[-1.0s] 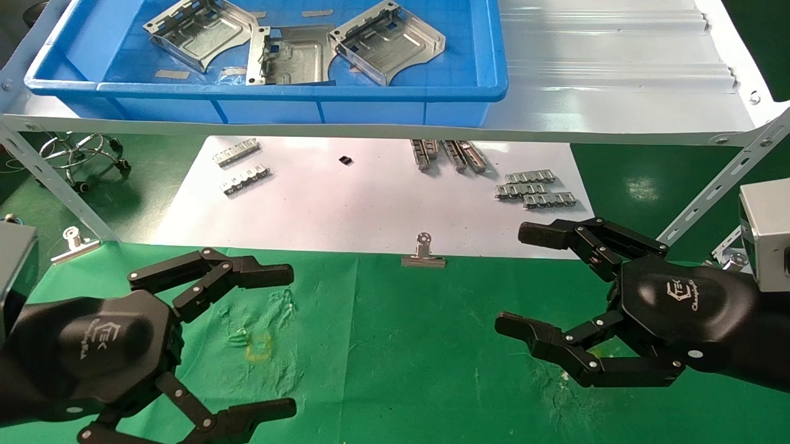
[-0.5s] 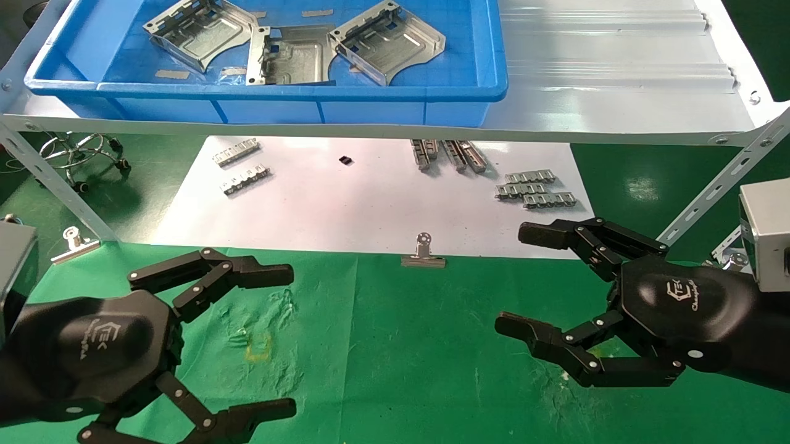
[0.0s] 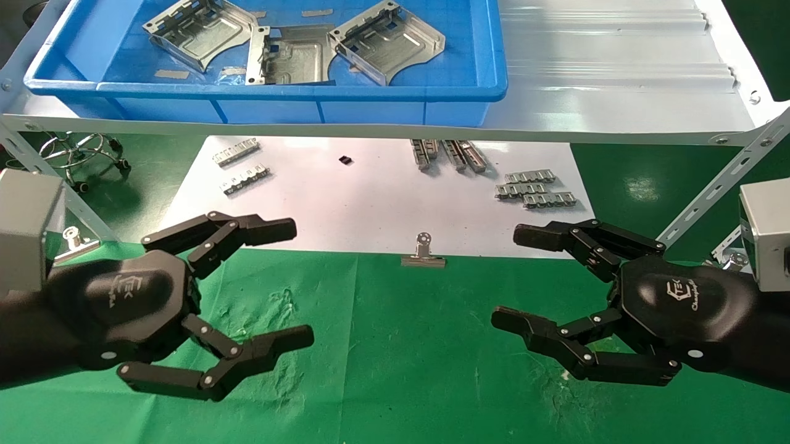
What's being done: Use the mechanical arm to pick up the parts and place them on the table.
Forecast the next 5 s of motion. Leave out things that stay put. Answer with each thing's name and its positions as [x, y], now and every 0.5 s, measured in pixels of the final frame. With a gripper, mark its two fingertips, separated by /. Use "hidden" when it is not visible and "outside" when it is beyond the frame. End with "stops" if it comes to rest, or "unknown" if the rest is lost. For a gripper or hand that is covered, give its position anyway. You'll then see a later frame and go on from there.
silver metal bracket plate: [201, 32] [201, 32] [201, 32] [201, 32] [203, 32] [206, 30] [207, 27] [208, 24] [220, 51] [234, 85] [244, 193]
robot's left gripper: [283, 337]/[274, 248] [291, 176]/[263, 120] [277, 69]/[240, 36] [234, 23]/outside [206, 21]/outside [201, 26]/[154, 0] [193, 26]/[160, 9] [181, 17]/[169, 10] outside outside [227, 145]/[225, 134]
robot's right gripper: [467, 315]/[485, 233] [460, 298]/[474, 242] [457, 279]/[463, 256] [458, 269]/[460, 264] stops

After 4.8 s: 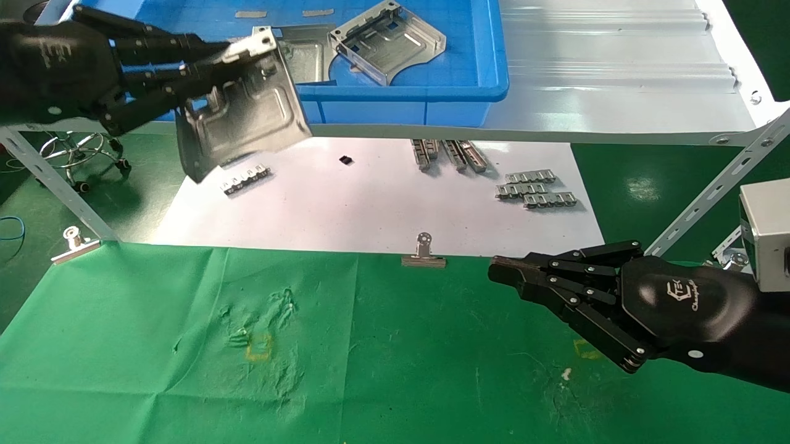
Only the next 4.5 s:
silver metal bracket plate: [242, 106] [246, 322] [249, 378] [252, 373] [253, 366] [254, 358] stops
robot's left gripper: [219, 71]/[215, 61] [244, 277]/[244, 266] [248, 360]/[250, 350] [251, 347]/[253, 339] [253, 338]/[254, 331] [253, 336]/[255, 320] [261, 347]/[263, 306] [275, 351]/[273, 289] [280, 355]/[276, 280] [275, 376]/[274, 286]
robot's right gripper: [459, 269]/[460, 265] [459, 269]/[460, 265] [459, 269]/[460, 265] [459, 269]/[460, 265] [459, 269]/[460, 265] [459, 269]/[460, 265] [459, 269]/[460, 265] [458, 274]/[461, 260] [458, 292]/[470, 246] [465, 312]/[483, 235]

